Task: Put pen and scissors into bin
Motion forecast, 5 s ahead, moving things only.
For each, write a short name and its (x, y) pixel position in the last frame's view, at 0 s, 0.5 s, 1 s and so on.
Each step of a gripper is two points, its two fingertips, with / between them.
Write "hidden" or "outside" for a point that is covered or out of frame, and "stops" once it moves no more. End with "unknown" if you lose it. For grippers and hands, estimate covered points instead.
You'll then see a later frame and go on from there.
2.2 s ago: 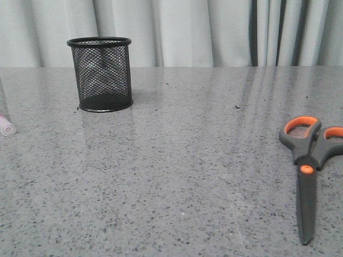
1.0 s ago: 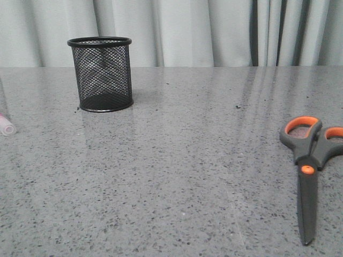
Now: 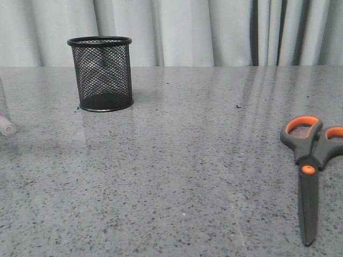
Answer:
pink pen: (5, 125) (5, 125) (5, 125) (5, 125) hidden hidden hidden (99, 64) stops
robot's left gripper: outside (27, 116)/(51, 101) (20, 130)/(40, 120) (23, 138)/(36, 134) (44, 93)/(50, 92) outside (146, 20)/(150, 18) outside outside stops
robot's right gripper: outside outside outside outside outside outside outside outside (323, 113)/outside (284, 143)/(337, 151) (281, 156)/(335, 165)

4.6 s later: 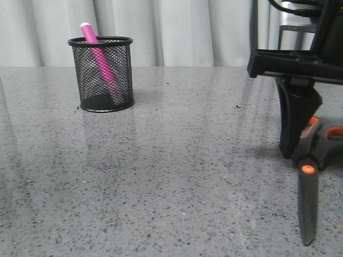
pink pen: (102, 64) (102, 64) (102, 64) (102, 64) (100, 62) (98, 61) (92, 62) stops
gray and orange scissors: (311, 162) (311, 162) hidden hidden hidden (103, 36) (99, 40) stops
robot's right gripper: (289, 148)/(342, 156) (282, 162)/(335, 170) (295, 164)/(317, 166) outside outside (95, 37)/(115, 39) outside outside stops

